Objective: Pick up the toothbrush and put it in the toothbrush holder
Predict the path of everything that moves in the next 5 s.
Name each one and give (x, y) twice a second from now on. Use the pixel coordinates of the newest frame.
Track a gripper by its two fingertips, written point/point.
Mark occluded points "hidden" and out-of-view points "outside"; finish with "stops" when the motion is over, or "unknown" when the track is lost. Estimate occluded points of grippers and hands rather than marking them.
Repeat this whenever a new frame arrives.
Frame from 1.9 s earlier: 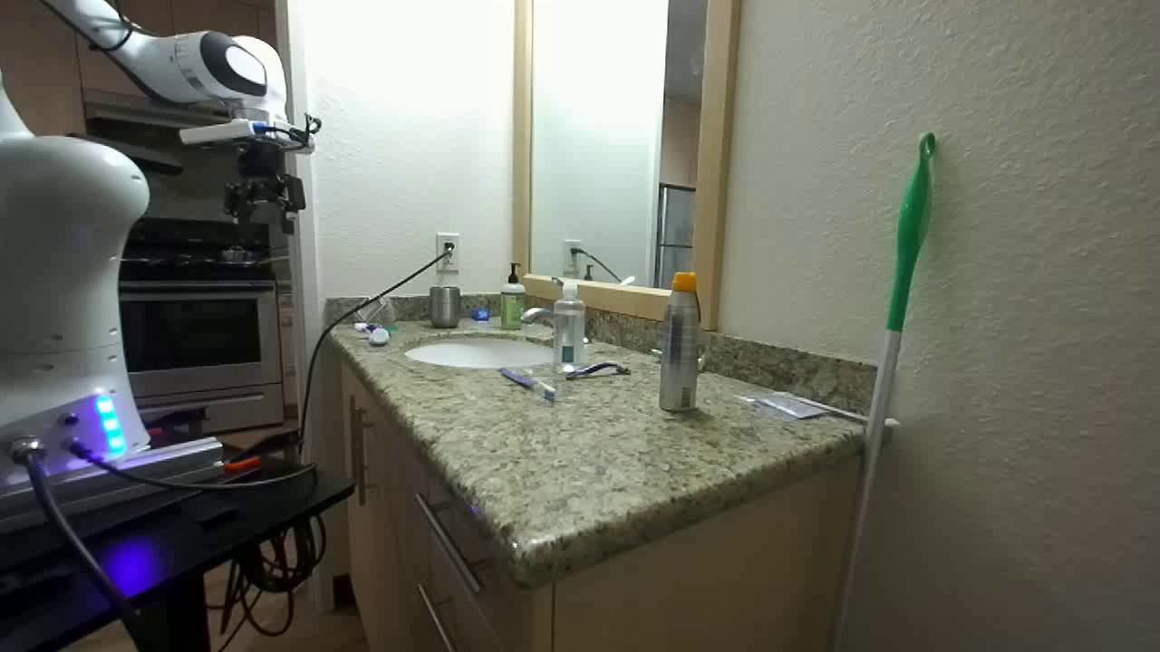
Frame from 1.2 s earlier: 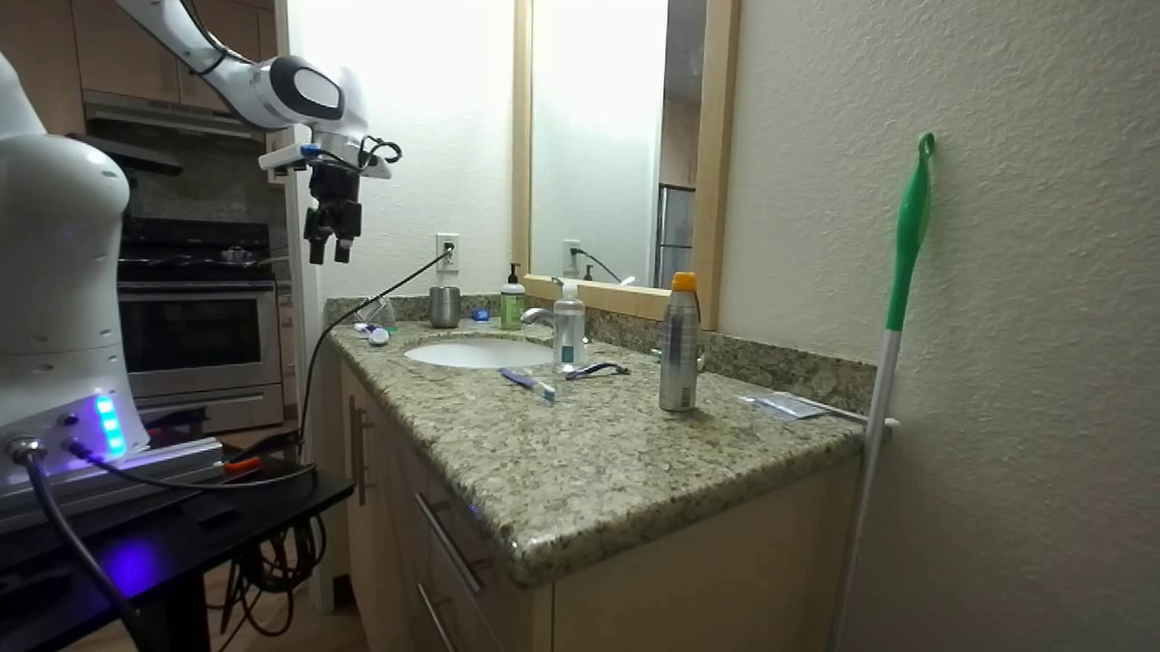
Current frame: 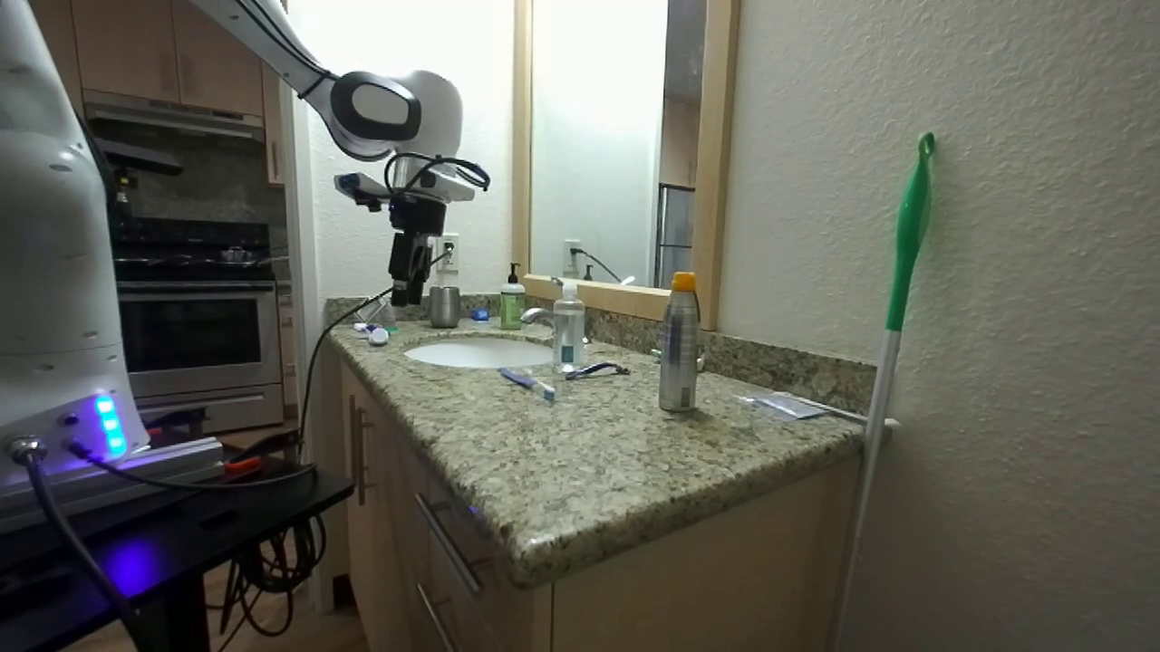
blue toothbrush: (527, 382) (527, 382) (527, 382) (527, 382) (527, 382) (527, 382) (527, 382) (522, 383) (539, 362) (564, 305) (568, 237)
gripper: (402, 306)/(413, 305) (424, 308)/(452, 306) (467, 330)/(504, 322) (513, 369)/(561, 360) (511, 375)/(556, 363) (517, 385)/(560, 371) (512, 396)/(554, 384) (518, 395)/(539, 390) (538, 388)/(541, 387) (585, 297)/(587, 295) (581, 214)/(582, 212)

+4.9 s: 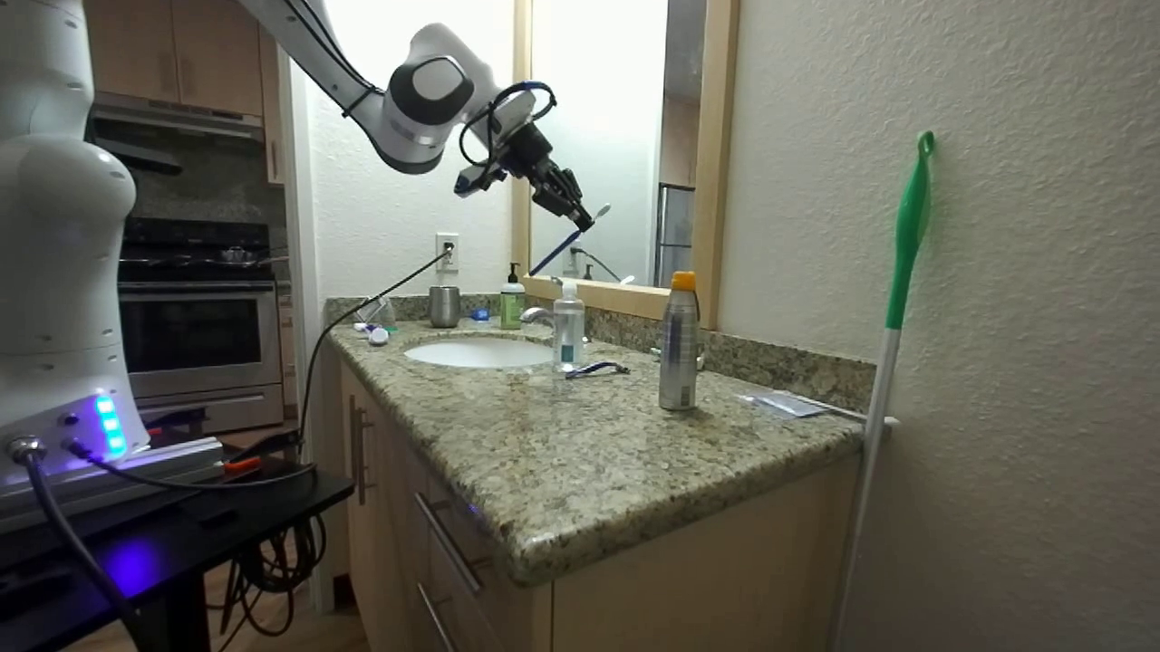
blue toothbrush: (569, 239) (564, 231) (543, 169) (519, 108) (480, 91) (442, 155) (431, 193) (436, 201) (441, 213) (447, 230) (451, 245)
gripper: (588, 231)/(589, 230) (581, 217)/(582, 216) (588, 160)/(588, 159) (523, 88)/(522, 88) (486, 73)/(485, 72) (439, 144)/(437, 143) (447, 186)/(445, 186) (441, 187)/(439, 187) (449, 196)/(448, 195) (453, 217)/(452, 217) (455, 230)/(454, 229)

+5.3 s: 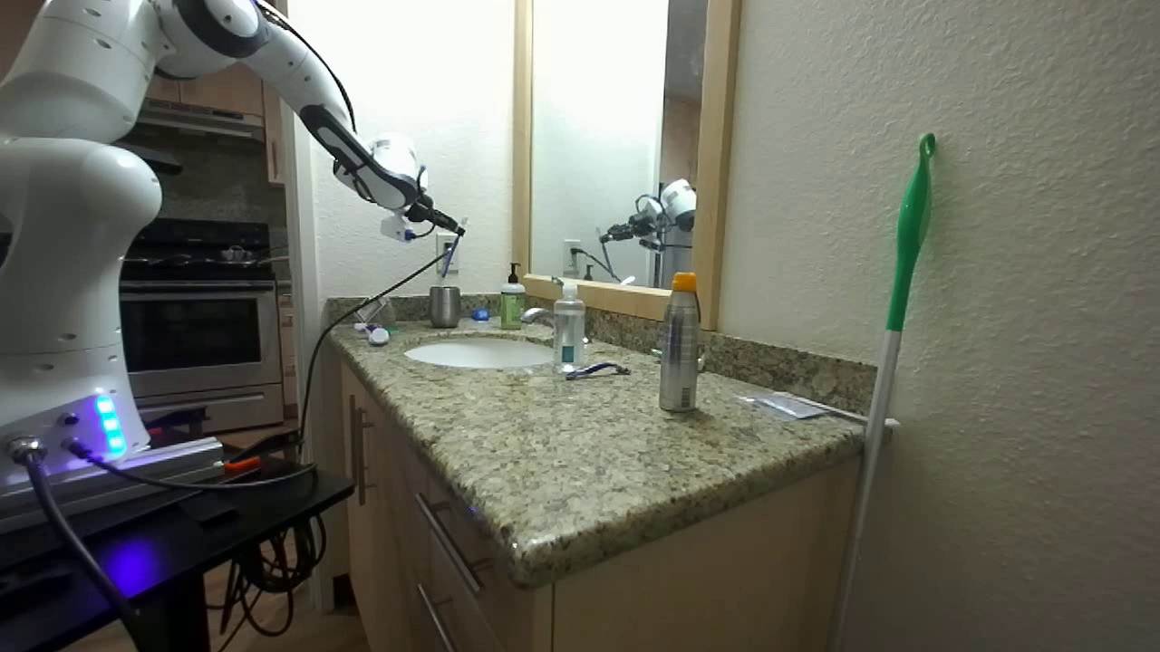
blue toothbrush: (453, 248) (453, 252) (453, 253) (451, 256) (447, 261) (447, 265) (447, 269) (449, 272) (449, 278) (449, 287) (449, 291)
gripper: (459, 234)/(458, 234) (460, 237)/(459, 237) (460, 238)/(459, 237) (460, 241)/(459, 241) (450, 246)/(449, 246) (452, 252)/(451, 251) (456, 250)/(455, 250) (455, 257)/(454, 256) (455, 260)/(454, 259) (454, 271)/(453, 271) (458, 272)/(451, 268)

